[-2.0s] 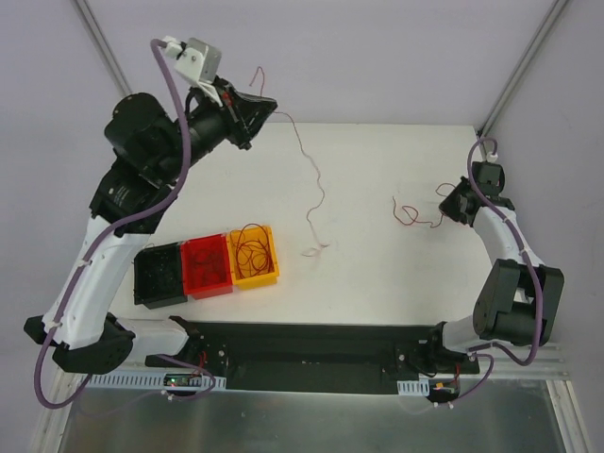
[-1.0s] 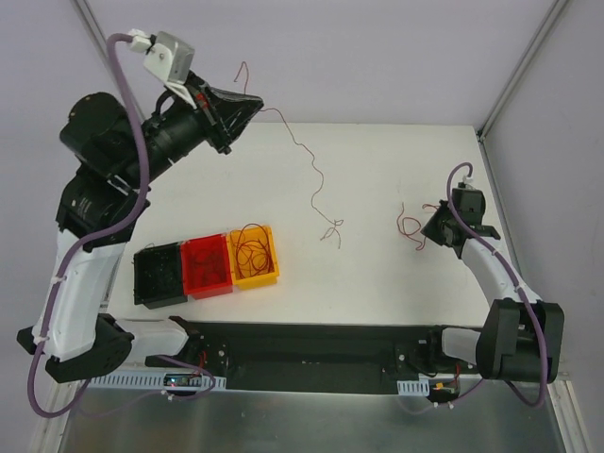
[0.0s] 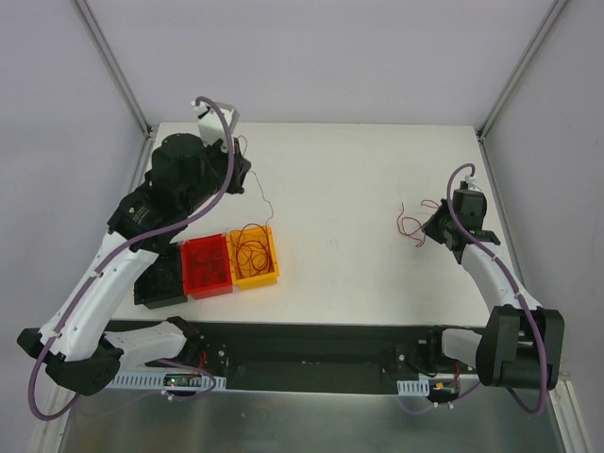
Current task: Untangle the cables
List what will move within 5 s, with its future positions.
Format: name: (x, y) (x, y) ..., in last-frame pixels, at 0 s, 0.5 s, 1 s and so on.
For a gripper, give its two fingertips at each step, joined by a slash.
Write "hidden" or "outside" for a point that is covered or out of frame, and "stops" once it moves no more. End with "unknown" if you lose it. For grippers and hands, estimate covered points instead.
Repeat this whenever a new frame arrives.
thin red cable: (262, 204) (259, 194) (251, 212) (253, 229) (259, 241) (259, 245) (259, 245) (259, 245) (259, 245) (256, 247) (253, 251)
robot's left gripper: (249, 163)/(250, 163) (237, 130)/(238, 131) (227, 170)/(229, 171) (234, 219)/(235, 220) (247, 250)/(248, 251) (247, 254)/(257, 255) (247, 232)/(273, 237) (263, 227)/(290, 235) (287, 221)/(293, 223) (276, 219)/(277, 219) (257, 255)/(258, 255)

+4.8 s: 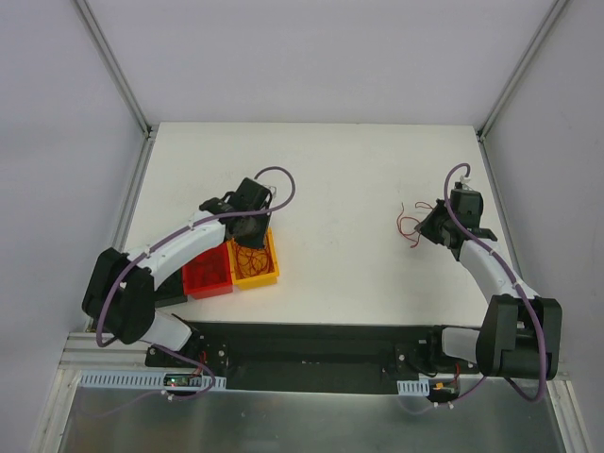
red cable: (412, 222) (409, 223) (391, 228) (357, 235) (344, 252) (342, 259) (339, 261) (338, 262) (342, 261) (347, 261) (336, 246)
robot's left gripper: (260, 247)/(261, 247) (251, 251)/(268, 255) (246, 212)/(272, 221) (248, 219)/(272, 225) (252, 174)/(279, 184) (252, 194)/(277, 203) (249, 193)/(275, 202) (250, 192)/(275, 202) (249, 192)/(275, 201) (249, 191)/(274, 201) (273, 197)/(291, 211)
robot's right gripper: (417, 227)/(417, 227) (414, 228)/(414, 228) (385, 233)/(385, 233) (352, 225)/(352, 225) (365, 250)/(365, 250) (357, 258)/(362, 257) (330, 256)/(351, 249) (324, 261)/(341, 245) (318, 282)/(332, 266) (330, 265)/(330, 265) (328, 238)/(328, 238)

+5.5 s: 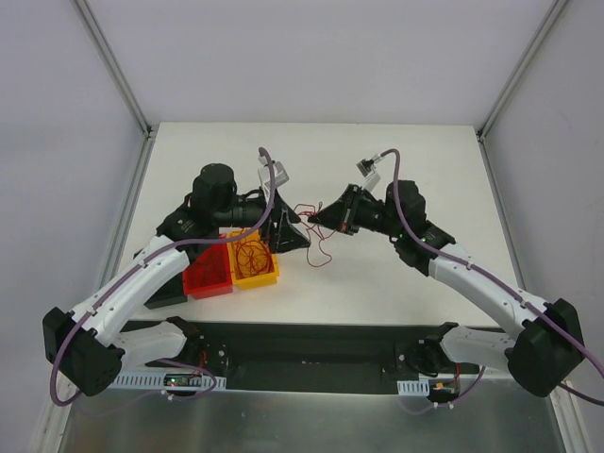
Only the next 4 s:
red cable: (314, 230) (300, 223) (297, 225) (297, 228) (296, 231) (273, 227) (259, 244) (255, 253) (255, 254)
robot's left gripper: (302, 219)/(311, 241) (301, 219)/(311, 239) (267, 197)/(288, 230) (295, 226)/(298, 236) (294, 226)/(295, 228) (250, 211)/(251, 212) (247, 240)/(248, 240) (258, 260)/(259, 261) (243, 233)/(263, 236)
robot's right gripper: (309, 218)/(309, 218) (295, 208)/(295, 208) (295, 218)/(295, 218) (286, 229)/(286, 229) (309, 222)/(318, 221) (367, 235)/(391, 233) (371, 247)/(395, 244) (368, 252)/(392, 248) (369, 257)/(394, 253)

